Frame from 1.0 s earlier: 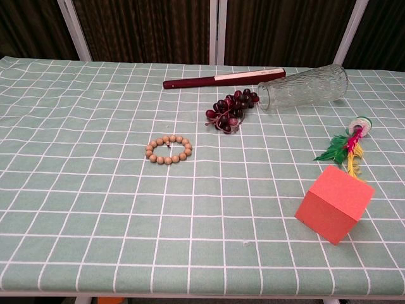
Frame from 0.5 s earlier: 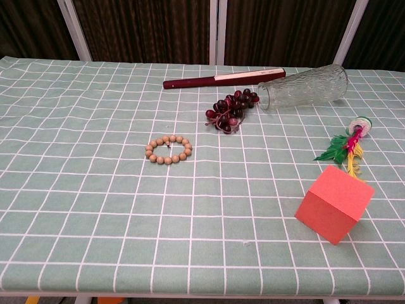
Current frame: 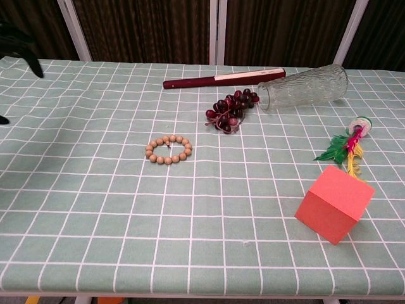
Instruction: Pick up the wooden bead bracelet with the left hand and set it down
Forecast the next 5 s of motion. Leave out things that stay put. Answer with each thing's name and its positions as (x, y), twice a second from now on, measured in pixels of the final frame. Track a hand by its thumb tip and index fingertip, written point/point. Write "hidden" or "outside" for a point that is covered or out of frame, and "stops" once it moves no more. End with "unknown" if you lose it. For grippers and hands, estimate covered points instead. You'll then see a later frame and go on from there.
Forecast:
wooden bead bracelet: (168, 149) (168, 149) (168, 149) (168, 149) (167, 148) (163, 144) (166, 133) (153, 102) (148, 92) (141, 92) (138, 92)
five-fingered robot hand: (8, 122)/(42, 76) (99, 153)/(133, 123) (134, 172)/(164, 147) (146, 167)/(163, 150) (152, 163)/(161, 154) (155, 154)/(157, 143) (163, 126)/(160, 116) (149, 78)/(150, 87) (128, 52)/(142, 78) (131, 60)/(135, 79) (130, 63)/(132, 79)

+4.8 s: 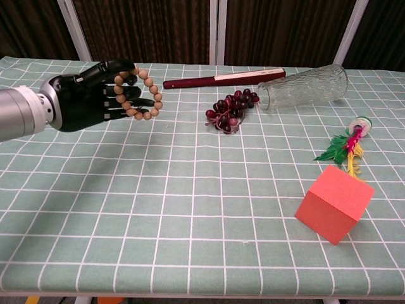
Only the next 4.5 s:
wooden bead bracelet: (138, 92) (139, 92) (138, 92) (137, 91) (136, 89) (134, 86) (130, 81) (128, 86) (126, 114) (127, 138)
five-fingered robot hand: (134, 66)/(132, 79) (125, 58)/(132, 78) (126, 59)/(131, 78) (126, 63)/(129, 78) (123, 66)/(128, 76) (123, 69)/(128, 73) (125, 70)/(133, 69) (118, 74)/(131, 77) (96, 87)/(100, 80) (61, 92)/(61, 61)

